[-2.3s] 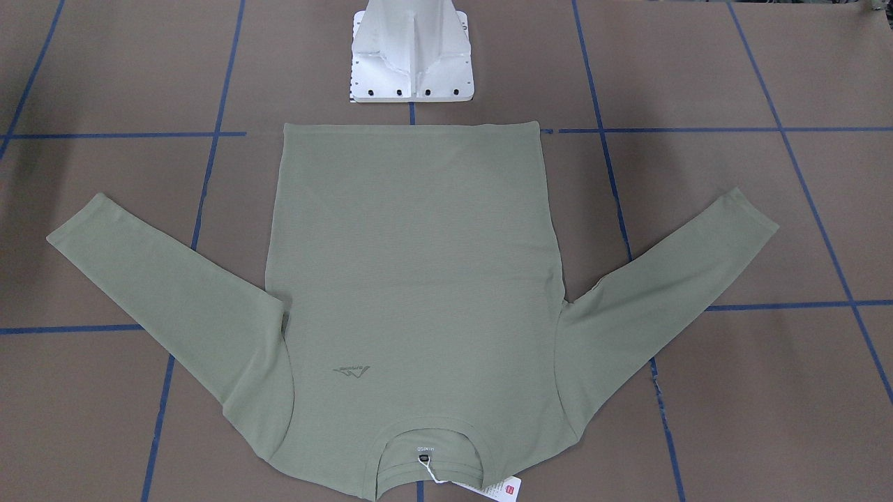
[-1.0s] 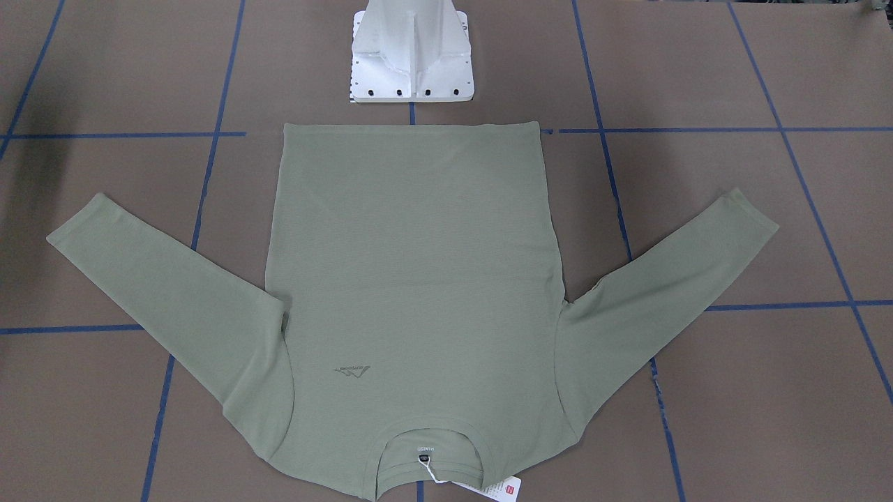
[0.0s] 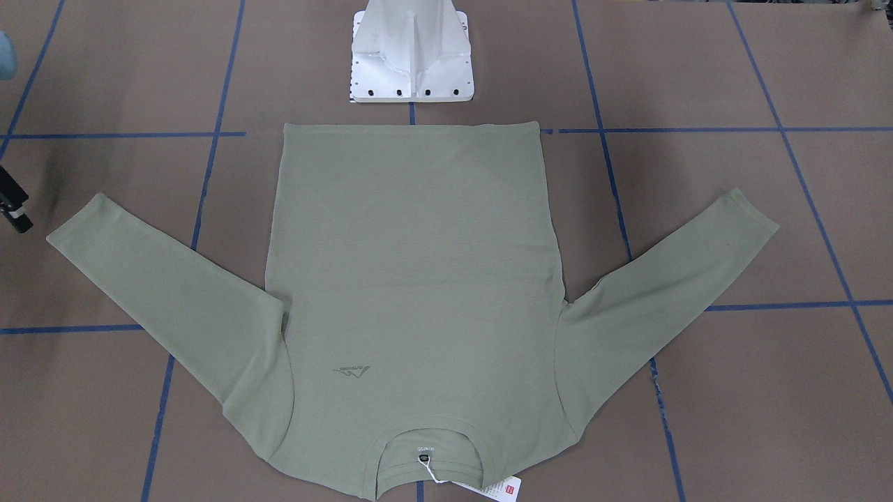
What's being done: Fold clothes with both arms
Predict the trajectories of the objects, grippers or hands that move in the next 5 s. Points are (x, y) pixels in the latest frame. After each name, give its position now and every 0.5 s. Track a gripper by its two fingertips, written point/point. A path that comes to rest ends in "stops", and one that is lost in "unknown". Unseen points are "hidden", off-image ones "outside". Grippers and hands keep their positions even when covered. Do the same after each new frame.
green long-sleeved shirt: (414, 303) (414, 303) (414, 303) (414, 303) (414, 303) (414, 303) (414, 303) (414, 303) (414, 304) (421, 304) (434, 305)
robot's right gripper: (24, 232)/outside (70, 221)/(40, 220) (81, 227)/(50, 226) (79, 231)/(47, 231) (78, 235)/(45, 235) (77, 237)/(47, 237) (69, 241)/(54, 241) (53, 244)/(53, 244) (36, 235)/(35, 235) (74, 244)/(74, 243) (204, 288)/(203, 287)

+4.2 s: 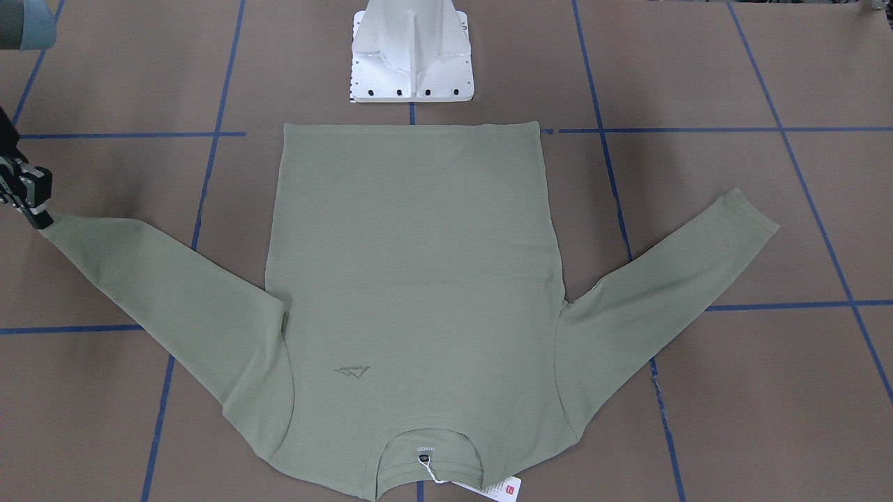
green long-sleeved shirt: (414, 304) (427, 305) (440, 305) (447, 305) stops
robot's left gripper: outside outside outside outside outside outside outside outside outside/(833, 200) (819, 210)/(766, 191) (776, 197)/(729, 181)
robot's right gripper: (47, 228)/(47, 228) (125, 264)/(124, 263) (283, 322)/(283, 321) (448, 336)/(447, 335) (525, 289)/(525, 289) (546, 292)/(542, 291) (585, 289)/(539, 276) (533, 315)/(462, 296) (282, 321)/(197, 321) outside outside

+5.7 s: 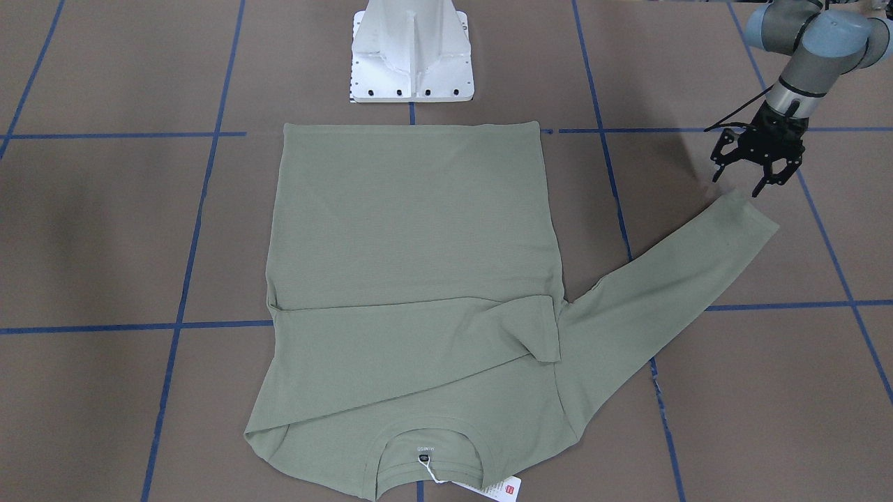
green long-sleeved shirt: (452, 304) (452, 304) (451, 304) (442, 306) (432, 308) (426, 308) (420, 308) stops
robot's left gripper: (750, 196)/(714, 182) (735, 194)/(724, 190) (728, 197)/(727, 197) (712, 220)/(711, 219) (614, 287)/(613, 287) (436, 330)/(435, 330) (334, 280)/(334, 279) (323, 252)/(322, 252) (321, 248)/(310, 241) (387, 275)/(338, 251) (528, 289)/(476, 265)
robot's right gripper: outside outside outside outside outside outside outside outside outside outside (104, 266)/(31, 281)

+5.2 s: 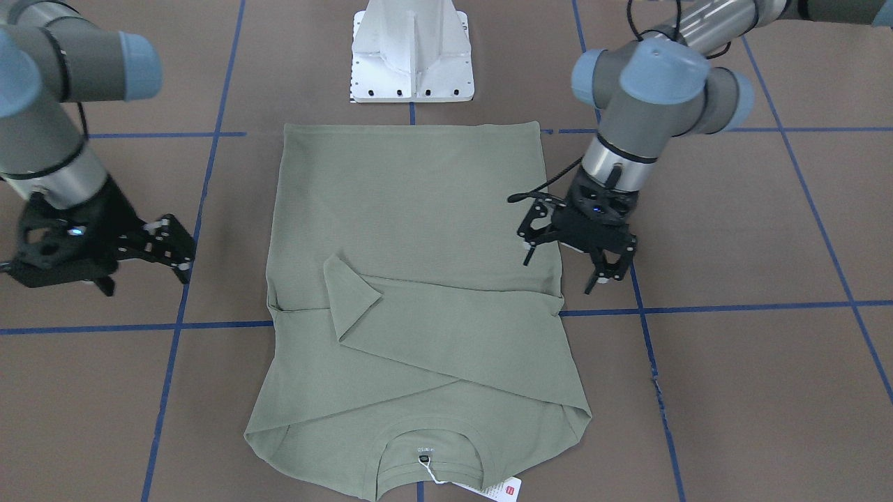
robot's left gripper: (589, 289)/(534, 263) (722, 286)/(663, 256) (746, 279)/(688, 248) stops
robot's right gripper: (191, 281)/(121, 291) (351, 307)/(296, 308) (388, 302)/(347, 300) (387, 299)/(357, 297) (388, 305)/(361, 303) (383, 307)/(359, 305) (370, 308)/(369, 308) (326, 317)/(326, 317) (286, 322)/(286, 322) (277, 330)/(277, 330) (308, 331)/(273, 337)

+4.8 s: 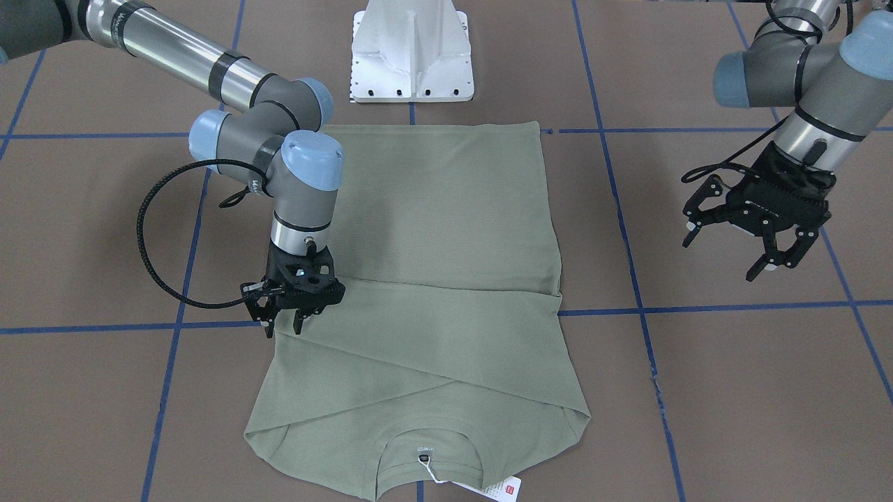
robot's left gripper: (745, 277)/(687, 246) (737, 266)/(679, 240) (699, 216)/(652, 195) (624, 171)/(587, 156) (579, 147)/(544, 141) (552, 137)/(518, 133) (544, 133)/(514, 130) (542, 132)/(514, 129) (532, 134)/(521, 132) (527, 132)/(526, 132) (521, 123)/(520, 123)
robot's right gripper: (293, 332)/(270, 335) (332, 315)/(277, 324) (323, 224)/(273, 226) (302, 154)/(263, 157) (291, 143)/(255, 144) (291, 142)/(255, 143) (293, 141)/(257, 143) (293, 142)/(257, 143) (293, 142)/(257, 143) (295, 142)/(260, 143) (301, 139)/(271, 135)

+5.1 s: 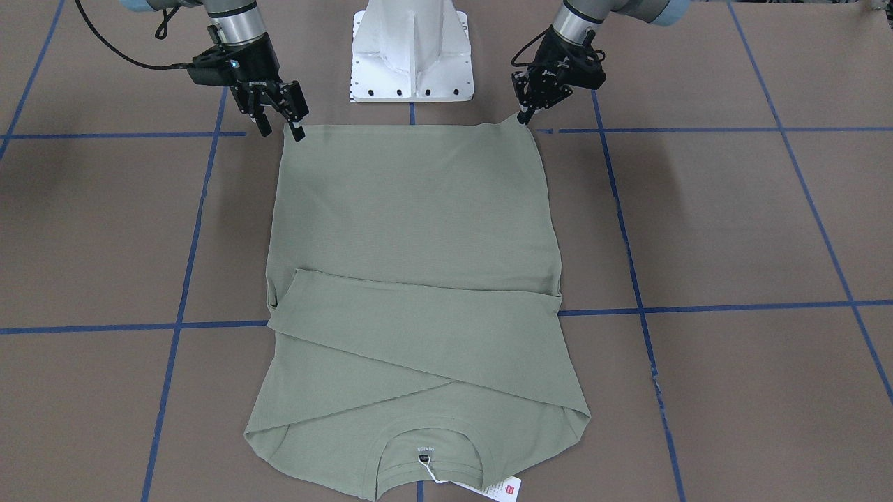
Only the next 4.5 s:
green long-sleeved shirt: (417, 307) (417, 307) (417, 307) (417, 307) (417, 307) (417, 307) (416, 301) (413, 295) (411, 291) (408, 287)
robot's left gripper: (521, 122)/(520, 122) (517, 119)/(517, 119) (517, 118)/(516, 117) (516, 117)/(515, 117) (516, 117)/(515, 117) (516, 117)/(515, 117) (515, 114)/(514, 114) (529, 43)/(528, 43) (530, 24)/(529, 23) (545, 150)/(544, 150)
robot's right gripper: (302, 137)/(272, 132) (302, 137)/(271, 131) (305, 136)/(276, 130) (304, 135)/(280, 130) (302, 138)/(279, 133) (304, 138)/(288, 134) (295, 131)/(294, 131) (275, 48)/(273, 48) (269, 23)/(267, 23) (276, 117)/(274, 117)

